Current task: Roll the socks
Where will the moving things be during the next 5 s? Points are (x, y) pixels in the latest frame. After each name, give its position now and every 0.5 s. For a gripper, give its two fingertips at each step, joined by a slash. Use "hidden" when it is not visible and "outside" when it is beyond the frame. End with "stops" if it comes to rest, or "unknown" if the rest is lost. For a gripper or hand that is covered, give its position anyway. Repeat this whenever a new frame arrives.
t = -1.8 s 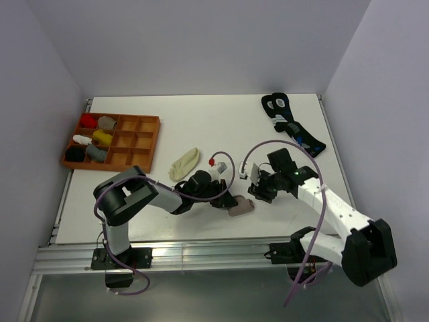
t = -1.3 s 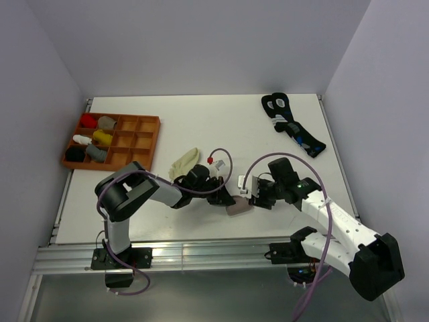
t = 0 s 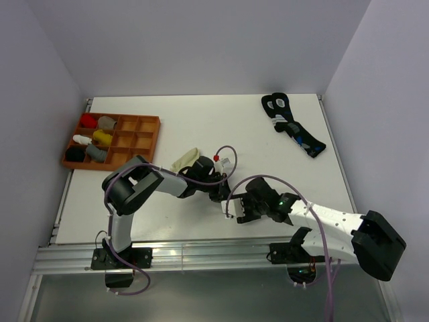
taupe sock: hidden hidden (228, 204) (230, 203) (231, 203) (232, 204) (233, 205) (235, 206) stops
robot's left gripper: (235, 204)/(235, 204) (228, 203)/(231, 202) (210, 204)/(215, 202) (215, 216)/(221, 213) (224, 208)/(229, 204) (226, 210)/(230, 204) (226, 210)/(230, 203) (228, 208)/(232, 202) (231, 208)/(235, 201) (235, 207)/(238, 201) (237, 205)/(240, 199)
robot's right gripper: (244, 212)/(242, 200) (239, 208)/(238, 203) (234, 207)/(234, 202) (233, 207)/(233, 202) (233, 207)/(233, 203) (234, 208)/(235, 205) (235, 210)/(235, 207) (236, 211)/(237, 208) (240, 213)/(240, 210) (243, 213)/(243, 210) (245, 211)/(246, 206)

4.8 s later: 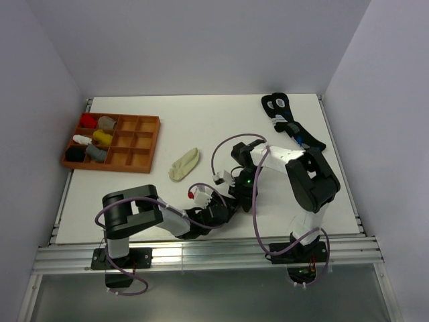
taupe sock: (238, 206) (239, 203) (234, 197) (227, 186) (206, 159) (170, 129) (136, 117) (130, 120) (129, 121) stops
robot's left gripper: (236, 206)/(240, 200) (235, 202)/(238, 197) (228, 195)/(232, 191) (220, 183)/(225, 181) (209, 168)/(214, 165) (155, 124)/(159, 120) (126, 118)/(129, 113) (123, 118)/(125, 113) (124, 123)/(126, 117) (124, 124)/(127, 119) (125, 127)/(128, 123)
robot's right gripper: (245, 211)/(245, 208) (246, 210)/(248, 201) (247, 191)/(252, 182) (252, 173)/(258, 164) (261, 163)/(268, 154) (261, 156)/(267, 148) (261, 156)/(267, 149) (260, 156)/(266, 149) (259, 157)/(265, 150) (259, 157)/(264, 150) (259, 161)/(264, 154)

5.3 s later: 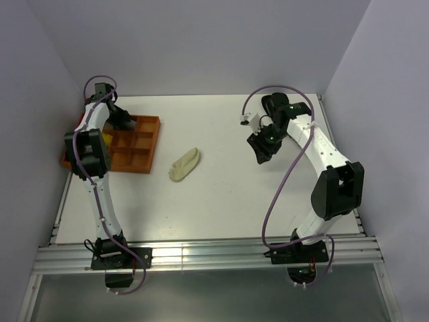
robot's left gripper: (125, 128)/(128, 123) (125, 128)/(128, 122) (125, 128)/(129, 121) (122, 125)/(127, 117) (120, 117)/(125, 110) (129, 135)/(134, 127) (128, 135)/(132, 127) (130, 135)/(135, 127) (132, 135)/(137, 127) (133, 136)/(138, 129) (137, 142)/(143, 135)
robot's right gripper: (259, 163)/(264, 156) (259, 164)/(264, 157) (259, 164)/(264, 157) (259, 164)/(264, 157) (249, 154)/(254, 147) (196, 163)/(199, 158) (179, 180)/(181, 176) (169, 173)/(172, 168) (170, 179)/(173, 173) (170, 181)/(173, 176) (170, 183)/(172, 180)

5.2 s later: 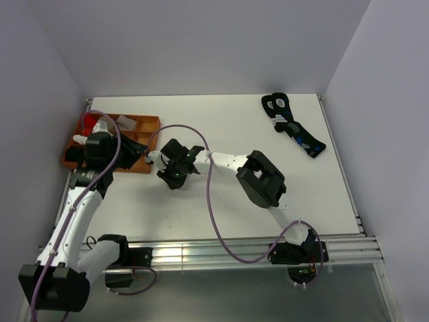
pale yellow sock: hidden (214, 191) (216, 191) (218, 192) (219, 192) (221, 192) stops
robot's left gripper: (141, 153)/(146, 147) (157, 170)/(161, 167) (182, 183)/(185, 183) (199, 192)/(202, 194) (208, 193)/(210, 196) (210, 199)/(214, 202) (216, 188)/(219, 192) (219, 189)/(221, 194) (218, 197)/(221, 202) (218, 199)/(220, 203) (220, 202)/(220, 203)
robot's right gripper: (172, 189)/(173, 188) (213, 205)/(213, 205) (214, 206)/(214, 205) (213, 206)/(213, 206) (216, 204)/(216, 204) (218, 203)/(218, 203) stops

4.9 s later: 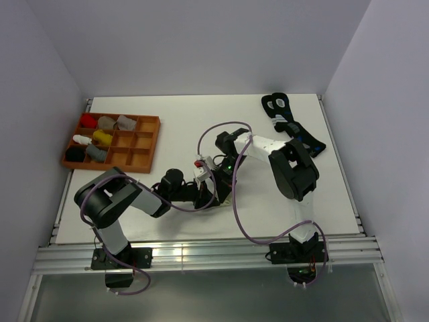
robot's left gripper: (219, 202)/(220, 203) (224, 201)/(224, 201) (226, 204)/(226, 204) (228, 202)/(228, 202) (229, 204)/(229, 204) (230, 211)/(230, 211) (227, 214)/(227, 214) (221, 214)/(222, 214) stops
robot's right gripper: (220, 202)/(221, 202) (221, 199)/(223, 196) (231, 177)/(235, 174) (231, 178)/(233, 176) (226, 182)/(228, 181) (227, 181)/(229, 180) (233, 164)/(236, 162) (244, 185)/(246, 178) (228, 208)/(228, 201) (224, 215)/(222, 207) (225, 215)/(224, 209)

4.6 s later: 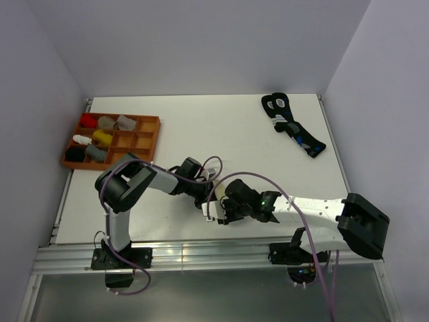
pale yellow sock: (220, 198) (220, 198) (220, 198) (219, 200) (220, 201) (222, 202) (225, 203) (227, 205) (228, 205) (230, 205) hidden
robot's left gripper: (221, 212)/(221, 212) (221, 213)/(221, 213) (221, 213)/(221, 213) (217, 210)/(219, 208) (207, 202)/(208, 201) (203, 198)/(205, 197) (214, 210)/(218, 211) (226, 211)/(231, 215) (227, 212)/(231, 216) (229, 211)/(233, 215) (236, 214)/(237, 215)
robot's right gripper: (224, 215)/(222, 208) (225, 214)/(224, 208) (224, 211)/(223, 209) (223, 213)/(223, 213) (225, 208)/(225, 208) (229, 212)/(229, 212) (231, 213)/(231, 213) (232, 214)/(232, 214) (232, 215)/(232, 215) (233, 213)/(233, 213) (237, 214)/(237, 214)

